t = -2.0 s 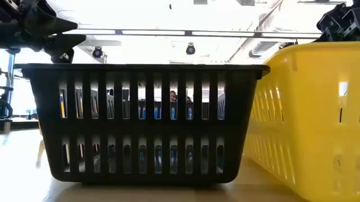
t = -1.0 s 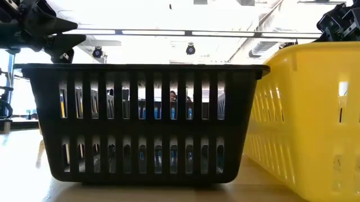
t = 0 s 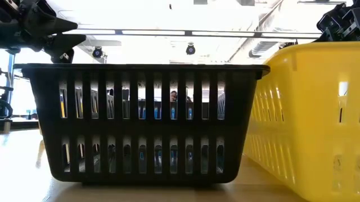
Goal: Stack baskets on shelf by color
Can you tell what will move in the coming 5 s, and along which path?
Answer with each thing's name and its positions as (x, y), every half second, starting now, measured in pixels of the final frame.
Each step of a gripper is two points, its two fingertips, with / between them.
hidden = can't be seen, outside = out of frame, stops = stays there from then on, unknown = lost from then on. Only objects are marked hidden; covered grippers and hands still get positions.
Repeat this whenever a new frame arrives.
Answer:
yellow slotted basket: (76, 116) (76, 116) (76, 116) (76, 116) (76, 116) (76, 116) (76, 116) (76, 116) (81, 113) (88, 107) (125, 71)
robot's left gripper: (85, 37)/(78, 28) (86, 37)/(79, 28) (91, 36)/(88, 23) (90, 13)/(86, 0) (104, 2)/outside (108, 36)/(107, 26) (95, 73)/(95, 67) (83, 95)/(82, 92) (76, 115)/(76, 115) (80, 107)/(80, 107) (127, 57)/(127, 57)
robot's right gripper: (289, 56)/(286, 59) (289, 56)/(286, 59) (289, 56)/(286, 59) (289, 55)/(286, 59) (287, 43)/(285, 50) (287, 44)/(285, 50) (286, 44)/(285, 50) (287, 47)/(285, 54) stops

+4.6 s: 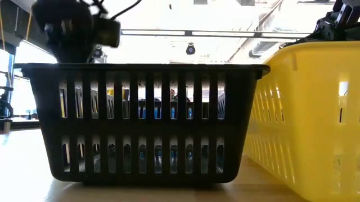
yellow slotted basket: (90, 105) (134, 63) (141, 80) (139, 94) (139, 103) stops
robot's left gripper: (88, 96)/(88, 96) (134, 55)/(134, 55) (141, 72)/(141, 72) (137, 95)/(137, 95) (136, 101)/(135, 101) (136, 93)/(135, 94) (148, 65)/(148, 64) (148, 43)/(148, 39) (146, 42)/(145, 37) stops
robot's right gripper: (287, 48)/(285, 55) (287, 48)/(285, 55) (287, 48)/(285, 55) (287, 48)/(285, 55) (287, 46)/(285, 53) (290, 38)/(288, 46) (301, 31)/(298, 39) (327, 52)/(321, 59) (349, 90)/(339, 94) (358, 124)/(348, 125) (344, 103)/(344, 103)

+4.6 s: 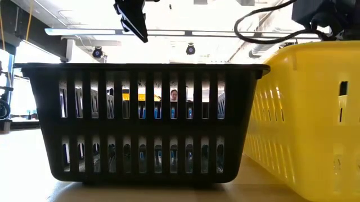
black slotted basket: hidden hidden (223, 44) (222, 64) (221, 96) (220, 103) stops
robot's left gripper: (146, 42)/(145, 38) (146, 42)/(145, 38) (144, 43)/(143, 38) (142, 43)/(142, 38) (141, 40)/(140, 35) (131, 23)/(129, 12) (104, 12)/outside (78, 1)/outside outside outside outside
robot's right gripper: (359, 128)/(350, 128) (332, 86)/(332, 86) (247, 37)/(247, 37) (229, 75)/(229, 75) (232, 101)/(232, 101) (232, 103)/(232, 103) (231, 102)/(231, 102) (231, 102)/(231, 101) (234, 97)/(232, 94) (227, 70)/(227, 69) (224, 56)/(224, 56)

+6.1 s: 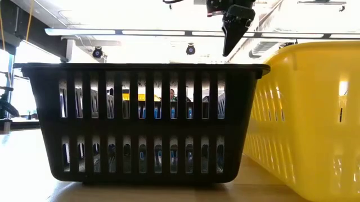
blue slotted basket: hidden hidden hidden (0, 104) (17, 107) (50, 67) (78, 56) (105, 54) (121, 53) (124, 53) (133, 52)
robot's left gripper: outside outside outside outside outside (34, 57)/(34, 57) (87, 48)/(87, 48) (110, 51)/(110, 51) (110, 52)/(110, 52) (112, 51)/(112, 51) (117, 49)/(117, 49)
robot's right gripper: (225, 55)/(225, 56) (226, 56)/(225, 56) (227, 56)/(226, 56) (229, 56)/(227, 56) (232, 41)/(228, 44) outside outside outside (126, 13)/(126, 16) (133, 41)/(134, 41) (140, 48)/(140, 48)

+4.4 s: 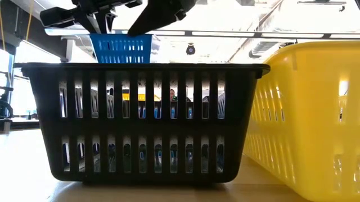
blue slotted basket: (121, 53) (132, 52) (136, 53) (154, 67) (169, 77) (174, 68) (177, 73) (179, 89) (181, 93) (181, 94) (180, 99)
robot's left gripper: (110, 52)/(110, 52) (117, 49)/(117, 49) (115, 51)/(120, 49) (116, 55)/(125, 52) (113, 37)/(119, 33) (108, 27)/(113, 23) stops
robot's right gripper: (130, 36)/(131, 37) (139, 47)/(139, 46) (143, 50)/(143, 50) (163, 65)/(163, 65) (173, 72)/(173, 72) (181, 57)/(181, 57) (180, 71)/(180, 71) (183, 85)/(183, 85) (185, 90)/(185, 90) (186, 92)/(186, 92) (187, 97)/(187, 97)

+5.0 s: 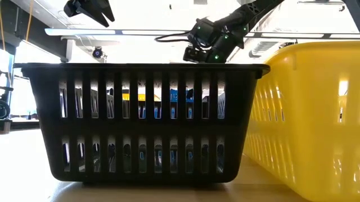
yellow slotted basket: (314, 119) (314, 119) (314, 119) (314, 119) (314, 119) (314, 119) (314, 119) (314, 119) (314, 119) (316, 119) (315, 105)
black slotted basket: (142, 121) (142, 121) (142, 121) (142, 121) (142, 121) (142, 121) (142, 121) (142, 121) (142, 121) (142, 121) (128, 120)
robot's left gripper: (108, 27)/(113, 22) (108, 27)/(113, 22) (109, 27)/(113, 22) (107, 25)/(111, 20) (107, 23)/(108, 17) stops
robot's right gripper: (187, 97)/(187, 97) (184, 92)/(185, 92) (183, 87)/(184, 87) (176, 39)/(177, 44) outside outside outside (336, 22)/(352, 28) outside outside (344, 72)/(345, 72)

